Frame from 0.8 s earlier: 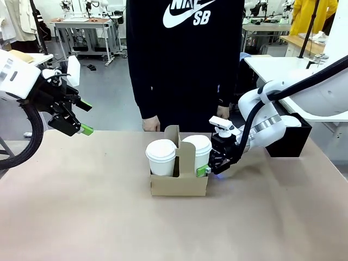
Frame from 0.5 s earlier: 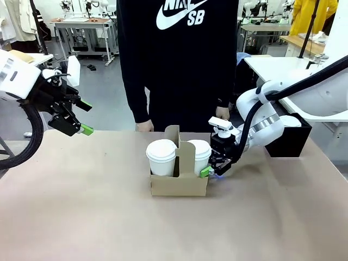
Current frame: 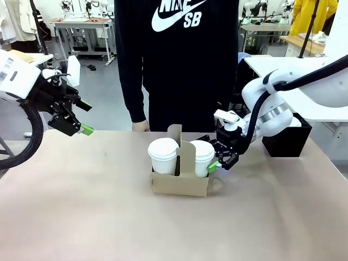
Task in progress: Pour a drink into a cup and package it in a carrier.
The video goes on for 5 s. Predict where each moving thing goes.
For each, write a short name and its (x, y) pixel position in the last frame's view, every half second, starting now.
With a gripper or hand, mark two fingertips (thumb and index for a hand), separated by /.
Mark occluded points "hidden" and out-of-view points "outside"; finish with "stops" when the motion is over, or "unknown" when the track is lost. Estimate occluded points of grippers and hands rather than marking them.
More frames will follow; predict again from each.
white lidded paper cup: (200, 160) (202, 159) (202, 159) (202, 159) (202, 159) (202, 159) (202, 159) (207, 141) (212, 118) hidden hidden
white lidded paper cup: (164, 157) (168, 153) (168, 153) (168, 153) (168, 153) (168, 153) (168, 153) (177, 137) (188, 117) (228, 97) (287, 78)
brown cardboard cup carrier: (181, 167) (183, 166) (183, 166) (183, 166) (183, 166) (183, 166) (183, 166) (189, 149) (196, 127) (229, 105) (278, 83)
right gripper: (209, 170)/(194, 146) (222, 154)/(206, 136) (238, 140)/(237, 120) (257, 152)/(263, 137) (264, 150)/(271, 137) stops
hand on the left: (148, 130)/(144, 135) (157, 129)/(152, 134) (165, 130)/(161, 133) (166, 130)/(162, 133) (167, 130)/(163, 133) (167, 130)/(163, 133) (179, 107)/(177, 112) (192, 96)/(190, 101) (204, 90)/(202, 93) (239, 76)/(237, 79) (288, 58)/(286, 62)

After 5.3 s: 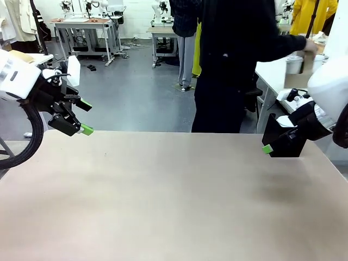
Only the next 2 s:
white lidded paper cup: (294, 70) (313, 70) (317, 71) stops
brown cardboard cup carrier: (304, 74) (322, 75) (325, 75) stops
hand on the left: (316, 51)/(314, 55) (337, 52)/(334, 56) (341, 51)/(339, 56) (285, 85)/(281, 89) (250, 105)/(243, 108)

